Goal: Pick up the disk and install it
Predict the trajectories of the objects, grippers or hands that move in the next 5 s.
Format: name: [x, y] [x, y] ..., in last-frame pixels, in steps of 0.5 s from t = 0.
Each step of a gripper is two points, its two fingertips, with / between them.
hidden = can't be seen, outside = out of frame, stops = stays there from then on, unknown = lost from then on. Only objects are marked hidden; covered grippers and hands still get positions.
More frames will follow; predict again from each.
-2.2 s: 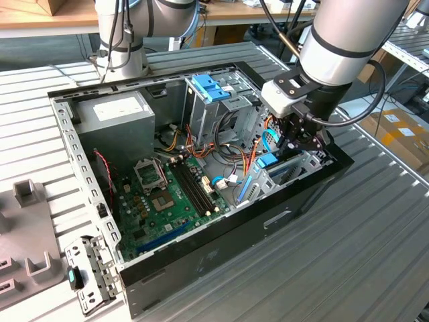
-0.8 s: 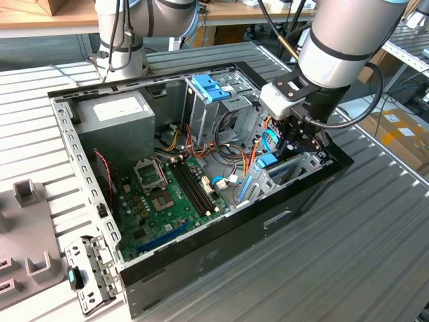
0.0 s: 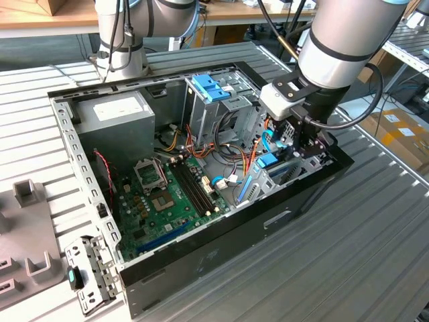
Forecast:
gripper: [277, 140]/[290, 155] [276, 139]/[291, 156] [278, 137]/[293, 154] [280, 132]/[295, 150] [281, 130]/[296, 148] [282, 129]/[297, 147] [282, 129]/[297, 147] [275, 133]/[290, 151] [270, 135]/[285, 153] stops

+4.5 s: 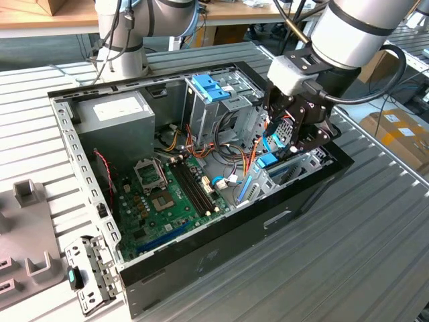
gripper: [270, 135]/[285, 153] [273, 134]/[287, 152] [278, 131]/[292, 149] [282, 129]/[296, 147] [284, 128]/[298, 146] [285, 128]/[298, 146] [285, 129]/[299, 146] [285, 129]/[299, 147] [285, 129]/[299, 146] [286, 127]/[300, 145] [285, 124]/[299, 141]

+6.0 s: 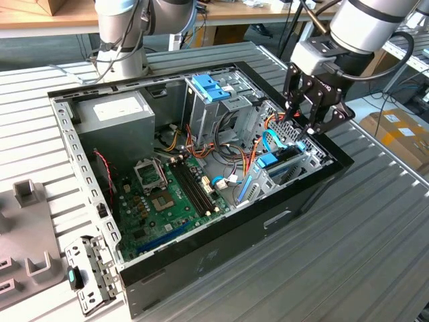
gripper: [288, 120]/[302, 136] [289, 118]/[303, 134] [290, 117]/[304, 133] [290, 116]/[304, 132] [291, 115]/[305, 130] stops

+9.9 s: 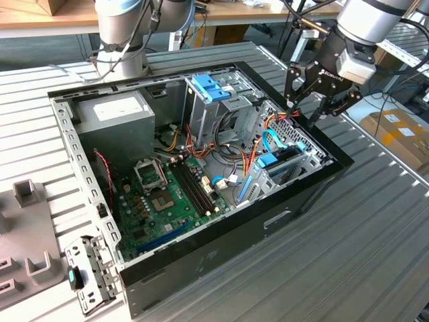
gripper: [289, 115]/[310, 122] [290, 112]/[310, 119] [290, 110]/[310, 118] [290, 111]/[310, 117] [290, 111]/[310, 116] [290, 110]/[310, 116] [290, 110]/[310, 116] [293, 111]/[307, 115] stops

